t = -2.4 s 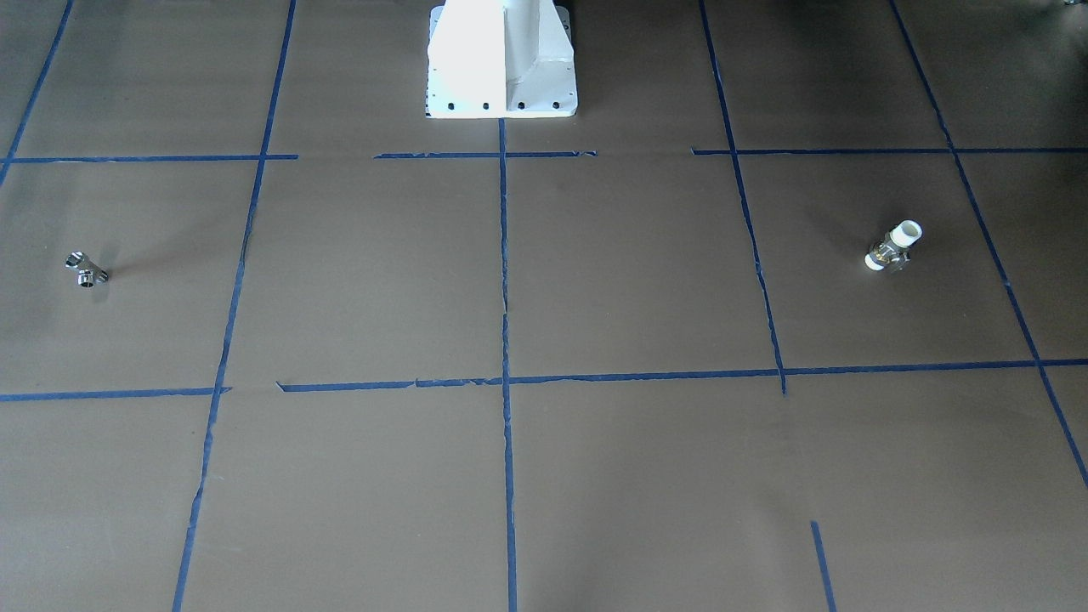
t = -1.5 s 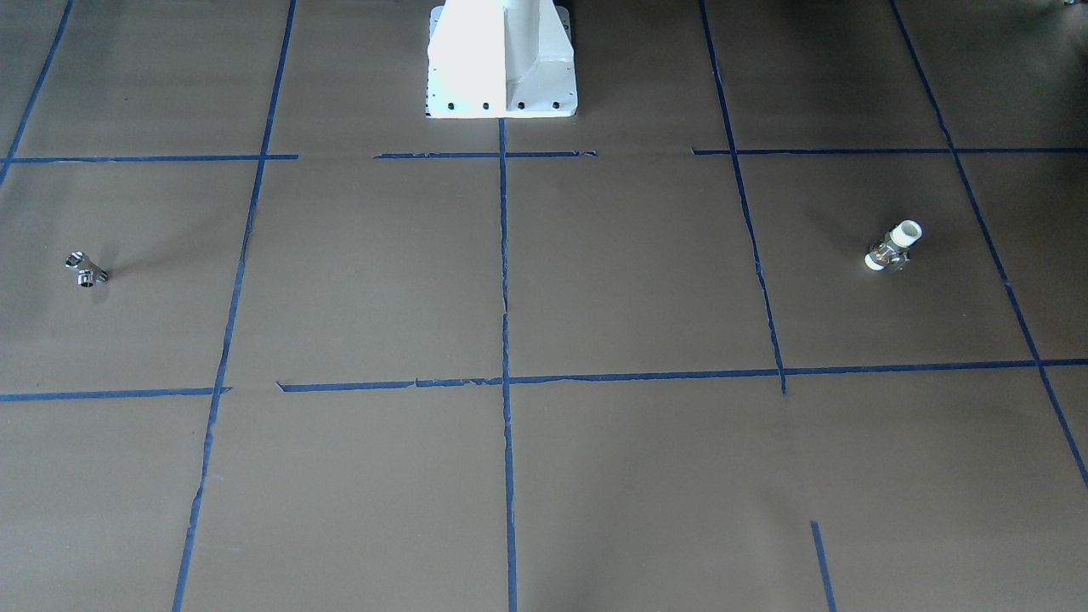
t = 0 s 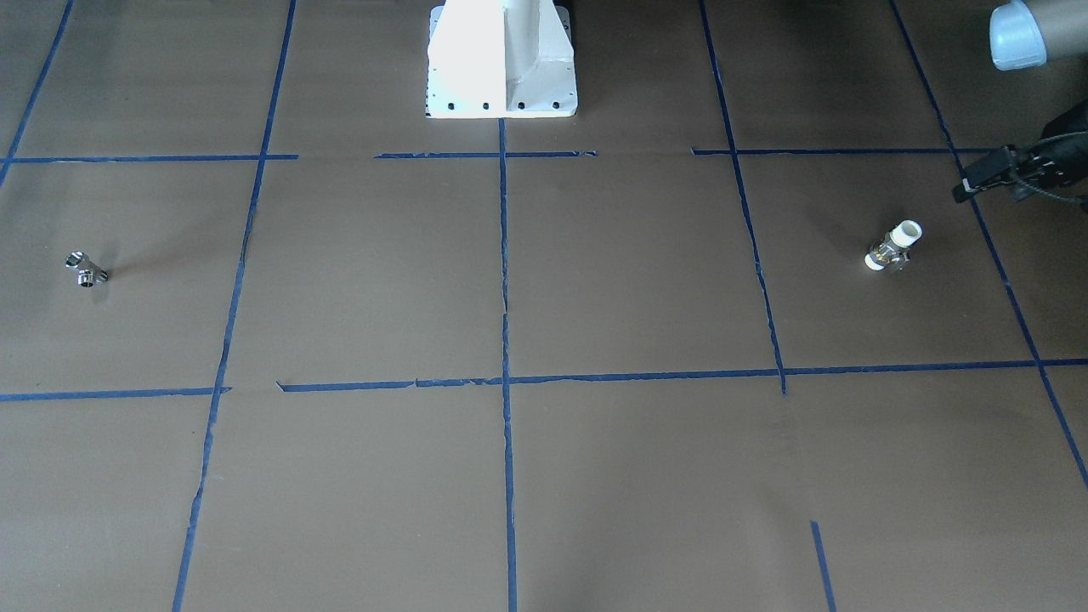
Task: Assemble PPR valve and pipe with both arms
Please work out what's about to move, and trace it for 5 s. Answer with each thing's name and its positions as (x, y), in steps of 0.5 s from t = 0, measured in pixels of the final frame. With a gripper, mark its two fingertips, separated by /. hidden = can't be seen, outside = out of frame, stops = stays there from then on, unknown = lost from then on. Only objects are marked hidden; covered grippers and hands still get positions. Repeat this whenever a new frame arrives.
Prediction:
white PPR valve: (892, 247) (892, 247) (892, 247) (892, 247) (873, 244) (808, 235) (744, 226) (660, 216) (556, 216) (531, 243) (507, 270)
robot's left gripper: (1011, 197)/(958, 198) (952, 215)/(898, 219) (937, 225)/(883, 228) (927, 227)/(880, 230) (907, 231)/(885, 232) (893, 229)/(872, 229) (842, 223)/(822, 222) (668, 193)/(648, 192) (555, 199)/(533, 200) (514, 237)/(492, 241) (515, 251)/(494, 256)

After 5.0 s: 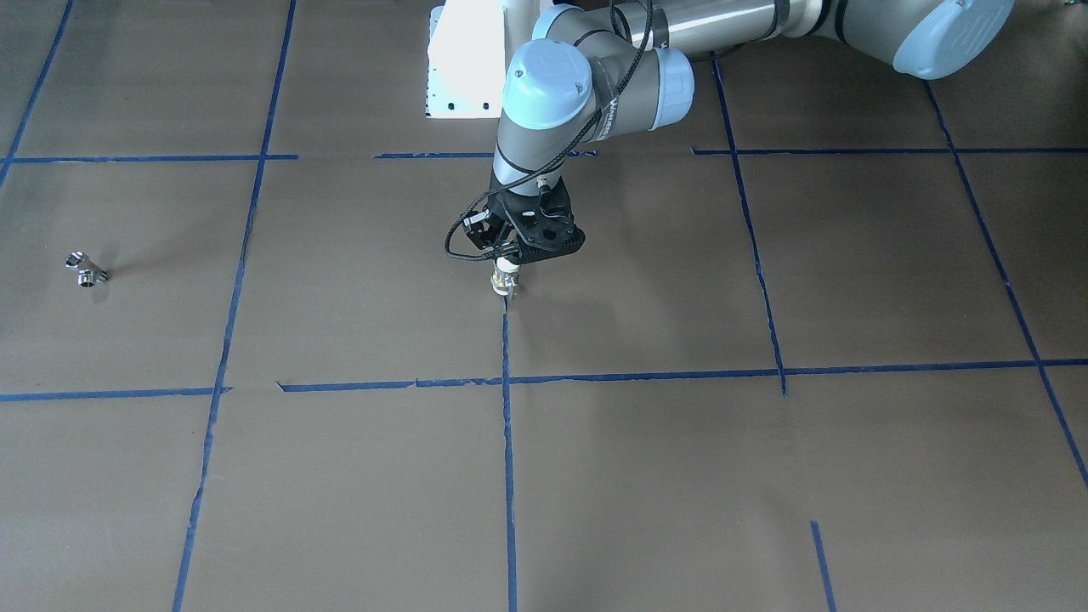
chrome pipe fitting: (85, 269) (85, 269) (85, 269) (85, 269) (85, 269) (85, 269) (87, 267) (95, 263) (103, 259) (231, 242) (367, 224)
robot's left gripper: (515, 251)/(494, 256) (514, 250)/(492, 254) (522, 245)/(483, 253) (525, 230)/(469, 239) (545, 211)/(489, 219) (555, 208)/(500, 215) (556, 208)/(500, 215) (556, 208)/(500, 215) (559, 208)/(503, 215) (591, 194)/(537, 200) (615, 194)/(563, 201)
robot's right gripper: outside outside outside outside (10, 251)/outside (87, 255)/(26, 260) (109, 256)/(52, 260) (105, 260)/(61, 262) (108, 251)/(90, 253) (211, 220)/(194, 221) (407, 184)/(391, 184)

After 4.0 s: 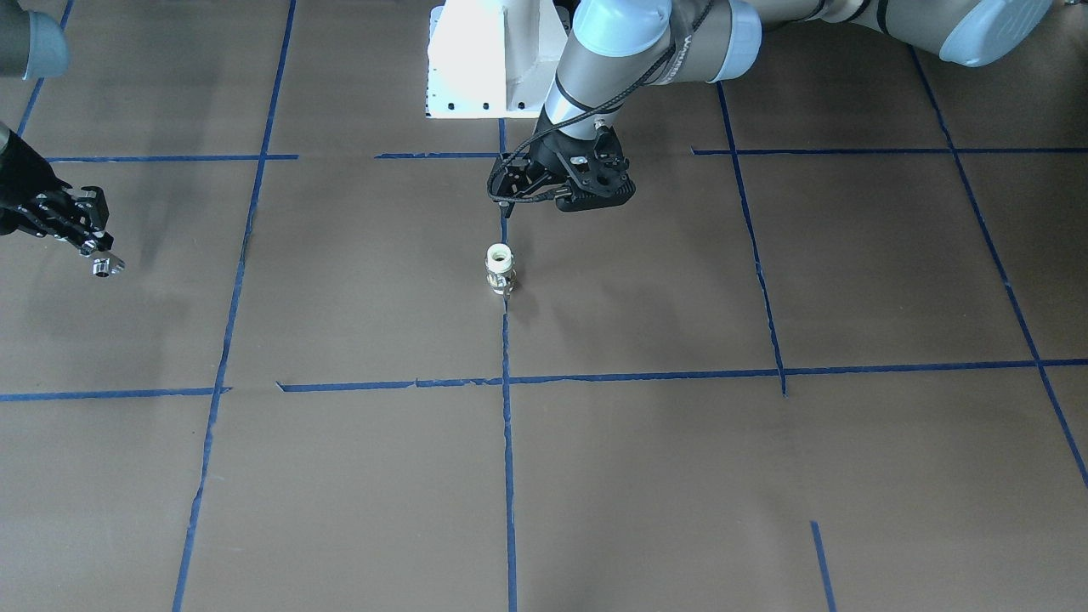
chrome pipe fitting: (104, 258) (240, 241) (376, 223) (474, 214) (489, 226) (492, 235) (494, 241) stops
robot's left gripper: (560, 207)/(505, 214) (593, 194)/(539, 200) (616, 194)/(564, 201) (629, 201)/(576, 209) stops
robot's right gripper: (111, 249)/(94, 251) (223, 218)/(206, 219) (416, 184)/(400, 183) (496, 204)/(479, 201) (505, 216)/(489, 211) (507, 224)/(491, 219) (506, 230)/(490, 225) (510, 232)/(493, 227) stops

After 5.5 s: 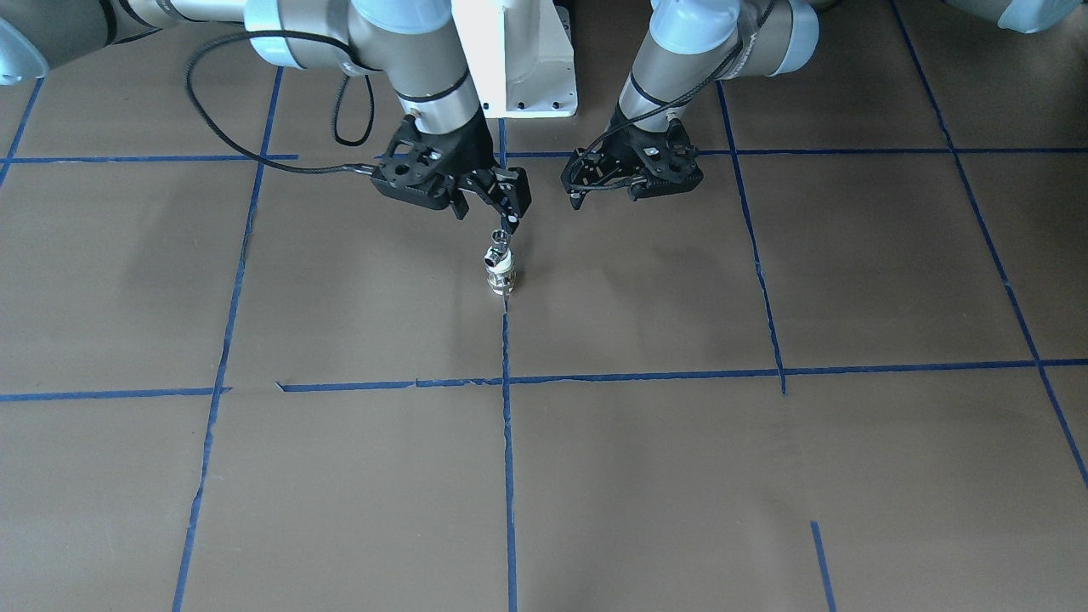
robot's left gripper: (627, 199)/(575, 206) (660, 205)/(606, 209) (765, 226)/(706, 222) (895, 231)/(830, 220) (1025, 205)/(957, 189) outside/(1071, 159) outside outside outside stops
robot's right gripper: (512, 230)/(465, 217) (394, 212)/(335, 202) (205, 224)/(137, 223) (10, 223)/outside outside outside outside outside outside stops

